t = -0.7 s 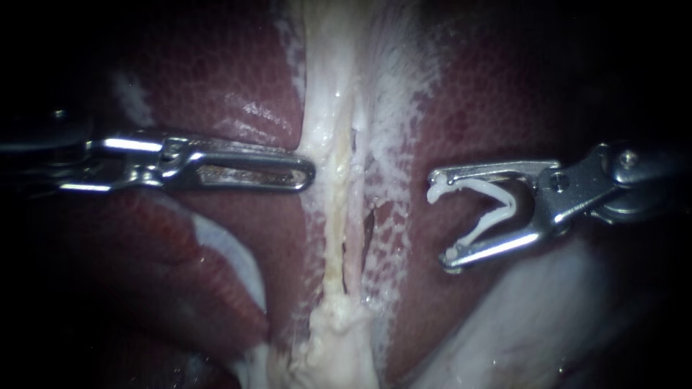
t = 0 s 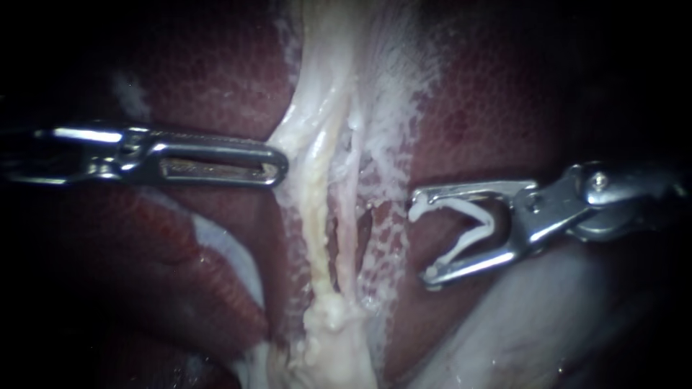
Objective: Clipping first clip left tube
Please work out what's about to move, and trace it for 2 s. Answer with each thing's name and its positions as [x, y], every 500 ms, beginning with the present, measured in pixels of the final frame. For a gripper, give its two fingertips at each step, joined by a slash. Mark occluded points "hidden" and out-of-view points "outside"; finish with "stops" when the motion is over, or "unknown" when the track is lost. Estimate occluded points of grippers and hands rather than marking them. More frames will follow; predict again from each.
white surgical clip: [453, 231] [377, 280] [356, 279] [332, 297] [309, 313]
yellowish tube with attached tissue: [314, 197] [294, 204] stops
left gripper: [288, 165]/[281, 164] [263, 179]/[256, 176] [264, 185]/[257, 180] stops
right gripper: [412, 197]/[423, 283] [344, 250]/[350, 325] [322, 250]/[329, 323] [299, 270]/[306, 341] [275, 288]/[285, 357]

